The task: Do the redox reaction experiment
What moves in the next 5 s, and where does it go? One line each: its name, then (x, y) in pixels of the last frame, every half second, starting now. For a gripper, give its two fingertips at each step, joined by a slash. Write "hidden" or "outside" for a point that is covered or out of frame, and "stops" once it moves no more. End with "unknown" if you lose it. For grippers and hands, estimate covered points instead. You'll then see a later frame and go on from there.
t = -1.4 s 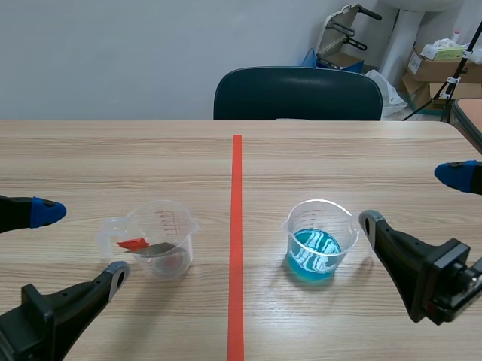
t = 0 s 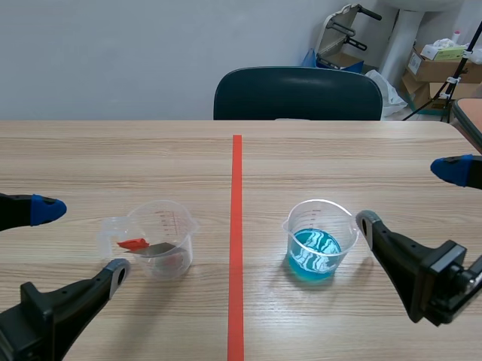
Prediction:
metal strip with red tab: (146, 247) (146, 247) (146, 247) (146, 246) (147, 245) (148, 242) (148, 234) (143, 226) (132, 203) (124, 157) (120, 123)
robot's left gripper: (61, 214)/(119, 260) (44, 220)/(104, 263) outside/(46, 309) outside outside outside outside outside stops
robot's right gripper: (373, 213)/(443, 169) (303, 220)/(360, 153) (227, 265)/(268, 179) (158, 282)/(194, 193) (142, 246)/(171, 179) (139, 231)/(157, 189) (144, 209)/(145, 207) (143, 208)/(144, 206) (117, 173)/(118, 171) (104, 99)/(106, 98) (105, 44)/(107, 42)

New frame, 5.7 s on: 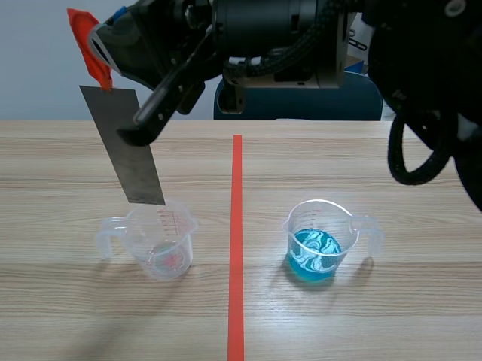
metal strip with red tab: (120, 117) (120, 116) (120, 116) (120, 117) (120, 117) (127, 116) (157, 110) (194, 107) (263, 115) (324, 127) (340, 135)
robot's right gripper: (103, 40)/(105, 38) (103, 40)/(105, 38) (103, 40)/(105, 38) (103, 40)/(105, 38) (103, 40)/(105, 38) (104, 41)/(105, 39) (104, 42)/(106, 40) (186, 40)/(187, 38) (276, 43)/(277, 41) (347, 59)/(348, 57) (372, 64)/(373, 63)

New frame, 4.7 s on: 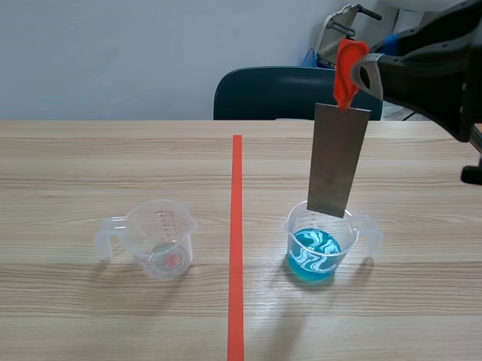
metal strip with red tab: (337, 137) (342, 134) (344, 130) stops
robot's left gripper: outside outside outside outside outside outside outside outside outside outside (87, 225)/(87, 225)
robot's right gripper: (363, 67)/(364, 65) (372, 64)/(373, 63) (371, 60)/(372, 58) stops

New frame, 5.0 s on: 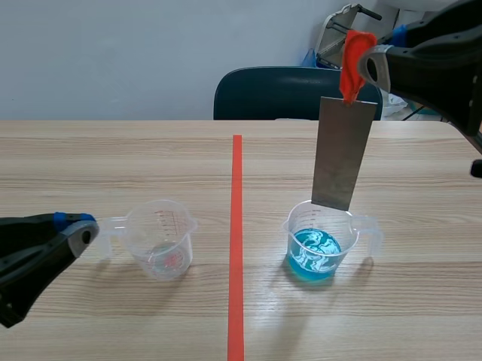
robot's left gripper: (87, 225)/(87, 225) (169, 208)/(169, 208) (212, 204)/(212, 204) (236, 185)/(236, 185) (274, 199)/(274, 199) (294, 200)/(294, 200) (291, 200)/(291, 200) (290, 198)/(290, 198) (238, 190)/(280, 220) (207, 209)/(260, 258) (190, 214)/(246, 280)

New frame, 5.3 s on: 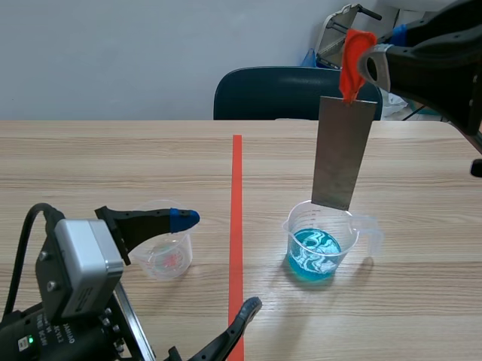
metal strip with red tab: (343, 129) (343, 129) (343, 129) (343, 129) (343, 129) (343, 129) (343, 129) (343, 129) (341, 138) (337, 162) (330, 193)
robot's right gripper: (371, 58)/(372, 57) (371, 58)/(372, 57) (371, 58)/(372, 57) (371, 58)/(372, 57) (371, 58)/(372, 57) (371, 58)/(372, 57) (371, 58)/(372, 57) (371, 58)/(372, 57) (367, 68)/(368, 67) (367, 102)/(368, 101) (361, 147)/(361, 145)

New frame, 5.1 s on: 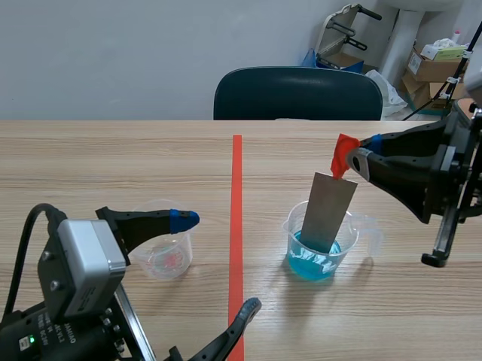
metal strip with red tab: (329, 199) (330, 205) (331, 212) stops
robot's right gripper: (357, 153)/(357, 151) (351, 176)/(352, 175) stops

